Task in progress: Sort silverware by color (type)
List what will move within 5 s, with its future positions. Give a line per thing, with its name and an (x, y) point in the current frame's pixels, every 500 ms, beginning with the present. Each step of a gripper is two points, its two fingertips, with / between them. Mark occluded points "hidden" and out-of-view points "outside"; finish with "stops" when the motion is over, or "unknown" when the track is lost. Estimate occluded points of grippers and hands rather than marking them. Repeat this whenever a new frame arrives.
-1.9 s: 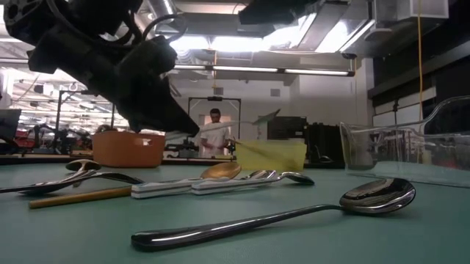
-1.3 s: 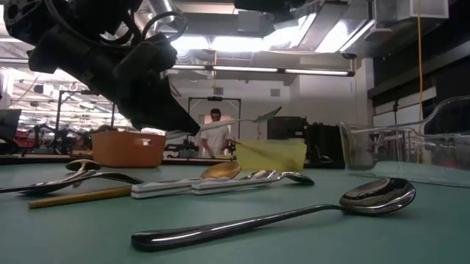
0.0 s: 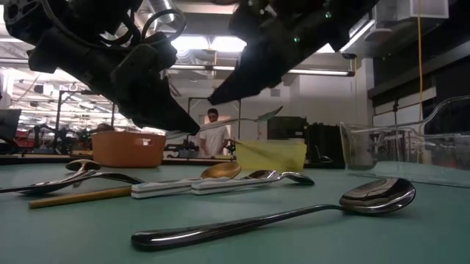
white-handled spoon: (223, 123) (224, 123) (224, 123) (225, 123) (227, 122) (228, 121) (248, 104) (279, 67) (322, 56) (358, 73) (387, 97)
robot's left gripper: (198, 131)/(198, 131) (197, 132)/(198, 131) (198, 131)/(198, 130) (197, 132)/(198, 131) (197, 132)/(199, 130) (200, 128)/(202, 124) (207, 116)/(210, 110) stops
robot's right gripper: (212, 101)/(211, 103) (214, 124)/(214, 125) (220, 131)/(219, 131) (220, 132)/(220, 132) (220, 132)/(220, 132) (224, 127)/(224, 127) (243, 111)/(243, 111) (273, 75)/(273, 75) (313, 65)/(313, 65) (352, 77)/(352, 77) (384, 101)/(384, 101)

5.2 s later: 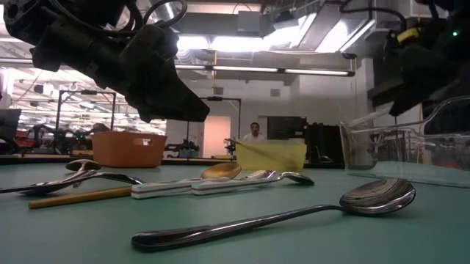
white-handled spoon: (397, 108) (407, 136) (415, 152) (417, 155) (417, 155) (417, 156) (416, 158) (416, 159) (414, 172) stops
clear plastic bin: (414, 147) (414, 147) (416, 138) (417, 132) (417, 132) (417, 131) (416, 130) (416, 130) (409, 146) stops
robot's left gripper: (206, 118)/(208, 112) (206, 118)/(208, 112) (206, 118)/(208, 112) (206, 118)/(208, 112) (206, 118)/(208, 112) (206, 118)/(208, 113) (206, 118)/(208, 113) (206, 118)/(208, 113) (206, 118)/(208, 112) (206, 118)/(208, 113) (210, 109)/(213, 103)
robot's right gripper: (393, 114)/(393, 114) (405, 143)/(405, 143) (409, 162)/(410, 162) (409, 163)/(410, 163) (410, 163)/(410, 163) (410, 164)/(411, 163) (408, 164)/(413, 163) (412, 166)/(416, 165) (406, 143)/(409, 142) (368, 81)/(369, 83) (320, 14)/(320, 20)

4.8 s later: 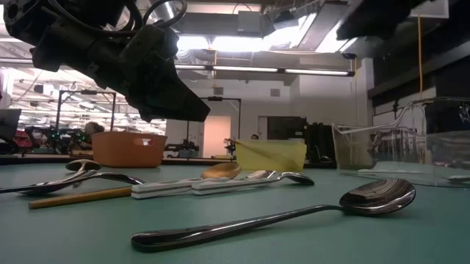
white-handled spoon: (250, 183) (250, 183) (250, 183) (250, 183) (250, 183) (250, 183) (249, 183) (249, 183) (249, 183) (252, 183) (258, 161)
robot's left gripper: (206, 117)/(209, 112) (213, 99)/(215, 92) (202, 61)/(202, 50) (188, 67)/(185, 56) (167, 80)/(162, 69) stops
robot's right gripper: (335, 32)/(336, 38) (302, 6)/(300, 13) (262, 13)/(260, 21) (213, 24)/(209, 31) (255, 89)/(246, 93) (278, 141)/(266, 141) (271, 181)/(261, 178) (261, 192)/(250, 188) (261, 195)/(250, 190) (257, 193)/(255, 192) (256, 193)/(256, 193)

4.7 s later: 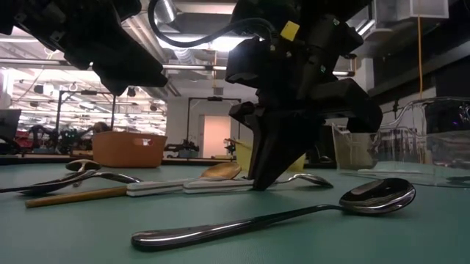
white-handled spoon: (254, 183) (260, 146) (267, 110) (273, 73) (284, 34) (319, 40) (355, 51) (384, 58) (399, 98) (403, 134) (414, 159)
robot's right gripper: (256, 193)/(255, 193) (256, 192)/(256, 192) (253, 136)/(253, 136) (263, 71)/(263, 71) (278, 34)/(277, 34) (314, 39)/(313, 39) (345, 52)/(345, 52) (369, 60)/(369, 60) (383, 100)/(383, 100) (388, 136)/(389, 136) (401, 162)/(401, 162)

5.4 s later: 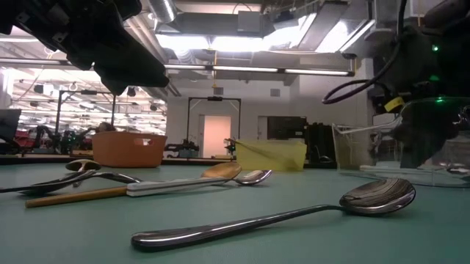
robot's left gripper: (167, 82)/(163, 71) (167, 82)/(163, 71) (167, 82)/(163, 71) (169, 82)/(165, 72) (170, 78)/(167, 68) (171, 50)/(169, 38) (139, 70)/(138, 62) (71, 136)/(75, 132) (70, 139)/(78, 134) (71, 156)/(80, 152) (76, 166)/(86, 161)
robot's right gripper: (404, 172)/(405, 171) (404, 172)/(404, 172) (404, 172)/(405, 171) (403, 173)/(406, 170) (403, 164)/(406, 161) (397, 133)/(400, 130) (374, 105)/(377, 104) (355, 98)/(358, 99) (322, 79)/(325, 82) (304, 64)/(307, 67) (305, 64)/(307, 67)

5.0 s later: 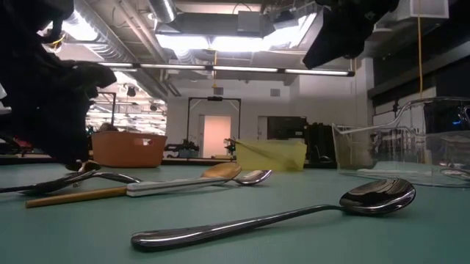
gold spoon: (81, 171) (85, 172) (87, 172) (87, 172) (78, 170) (133, 145) (167, 126) (181, 108) (181, 105) (183, 93) (185, 81)
robot's left gripper: (76, 166)/(86, 161) (83, 172)/(94, 167) (88, 174)/(98, 170) (87, 177)/(98, 173) (104, 170)/(106, 170) (155, 141)/(156, 140) (185, 123)/(185, 122) (197, 107)/(198, 106) (197, 105)/(198, 104) (199, 100)/(199, 99) (204, 84)/(204, 83)
robot's right gripper: (305, 64)/(307, 67) (305, 64)/(307, 67) (305, 64)/(307, 67) (305, 64)/(307, 68) (305, 64)/(307, 68) (279, 26)/(279, 31) outside (231, 42)/(229, 37) (212, 86)/(210, 79) (209, 87)/(207, 79) (208, 85)/(206, 77)

